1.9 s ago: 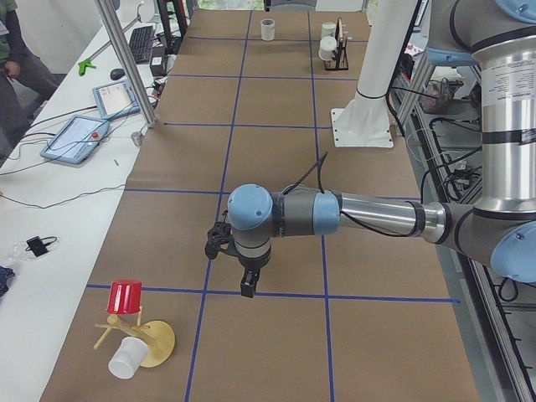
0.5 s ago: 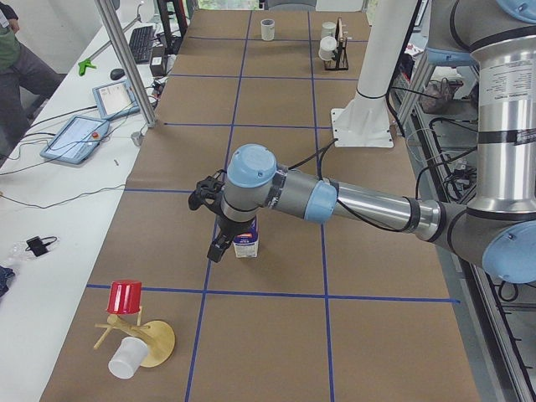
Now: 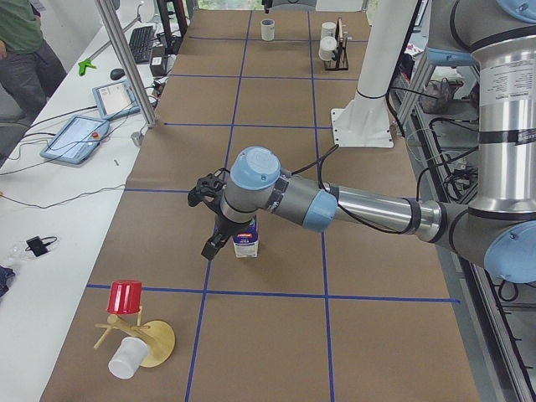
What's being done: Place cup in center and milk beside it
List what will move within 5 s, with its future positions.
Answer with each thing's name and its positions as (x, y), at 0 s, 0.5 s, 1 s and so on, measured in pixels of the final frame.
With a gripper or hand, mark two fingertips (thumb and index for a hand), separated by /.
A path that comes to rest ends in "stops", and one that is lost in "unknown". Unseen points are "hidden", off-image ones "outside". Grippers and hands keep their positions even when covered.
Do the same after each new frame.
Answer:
white cup: (267, 30) (267, 30) (261, 29) (255, 28) (250, 32) (255, 55) (260, 78) (265, 98) (269, 106) (270, 111) (270, 113)
human hand on the left: (6, 52)/(3, 59) (27, 63)/(26, 69) (30, 61)/(28, 68) (30, 58)/(28, 65) (31, 55)/(28, 63) (33, 56)/(30, 63) (34, 56)/(31, 63) (35, 57)/(32, 65) (31, 63)/(28, 71) (27, 61)/(25, 69) (23, 62)/(23, 69)
robot's left gripper: (211, 256)/(231, 232) (209, 253)/(230, 230) (207, 250)/(228, 227) (207, 251)/(228, 228) (208, 254)/(228, 230) (209, 257)/(229, 233) (211, 260)/(231, 236) (214, 264)/(233, 239) (217, 267)/(236, 242) stops
robot's right gripper: (267, 15)/(263, 7) (272, 25)/(269, 18) (273, 33)/(270, 27) (267, 33)/(267, 33) (251, 28)/(251, 28) (237, 45)/(236, 45) (246, 76)/(246, 76) (265, 102)/(265, 101) (271, 111)/(271, 110) (270, 115)/(270, 114) (271, 116)/(271, 116)

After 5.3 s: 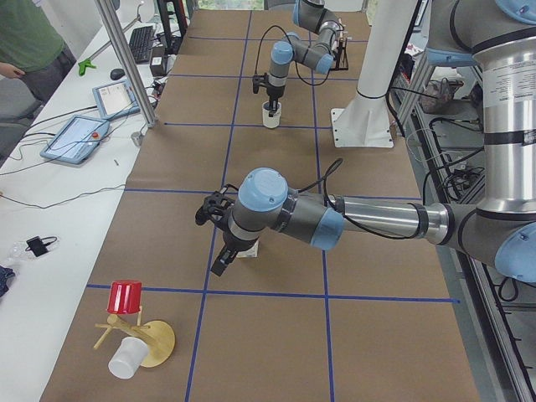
blue and white milk carton: (245, 235) (245, 235) (245, 235) (245, 235) (245, 235) (245, 235) (245, 235) (245, 235) (245, 235) (243, 227) (243, 215)
human hand on the left: (21, 70)/(20, 77) (33, 72)/(29, 78) (27, 69)/(24, 74) (19, 65)/(17, 70) (12, 61)/(10, 67) (27, 80)/(26, 87) (45, 103)/(45, 110) (41, 103)/(40, 110) (35, 101)/(32, 107) (38, 103)/(35, 110) (45, 103)/(42, 109)
human hand on the right: outside outside outside outside (54, 47)/(59, 52) (56, 61)/(62, 65) (57, 77)/(65, 79) (56, 78)/(64, 81) (51, 80)/(60, 84) (53, 81)/(61, 84) (57, 81)/(64, 84)
robot's left gripper: (219, 270)/(238, 244) (219, 270)/(237, 244) (218, 264)/(237, 239) (218, 258)/(235, 232) (227, 233)/(238, 206) (238, 228)/(245, 201) (243, 227)/(248, 203) (244, 234)/(247, 211) (244, 233)/(248, 213) (243, 229)/(245, 218) (239, 210)/(242, 199)
robot's right gripper: (271, 118)/(271, 117) (265, 111)/(265, 104) (233, 72)/(234, 62) (230, 29)/(227, 19) (256, 7)/outside (272, 5)/outside stops

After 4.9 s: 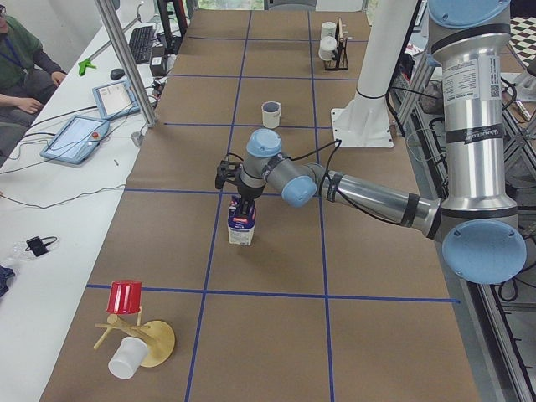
blue and white milk carton: (241, 221) (251, 185) (261, 149) (268, 123) stops
human hand on the left: (41, 105)/(38, 111) (63, 92)/(62, 98) (85, 79)/(87, 84) (100, 70)/(105, 74) stops
human hand on the right: (55, 82)/(62, 85) (68, 76)/(76, 79) (80, 70)/(90, 74) (90, 66)/(99, 70) (89, 66)/(98, 70) (89, 65)/(97, 70) (86, 67)/(94, 71) stops
robot's left gripper: (241, 215)/(243, 204) (235, 167)/(236, 157) (254, 123)/(254, 115) (269, 116)/(269, 109) (269, 114)/(270, 108) (270, 114)/(270, 107) (267, 112)/(268, 98) (256, 112)/(259, 98) (228, 150)/(238, 135) (218, 243)/(230, 218) (251, 297)/(260, 266)

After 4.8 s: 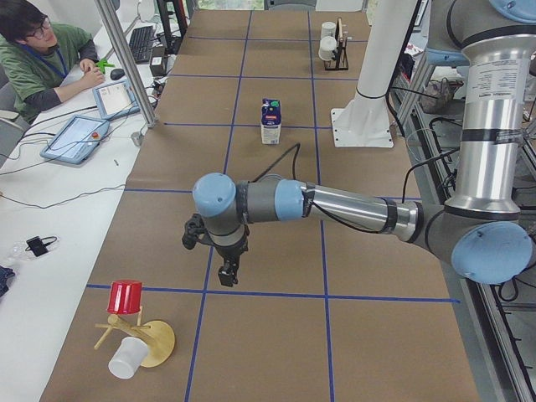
robot's left gripper: (238, 285)/(248, 256) (257, 299)/(265, 268) stops

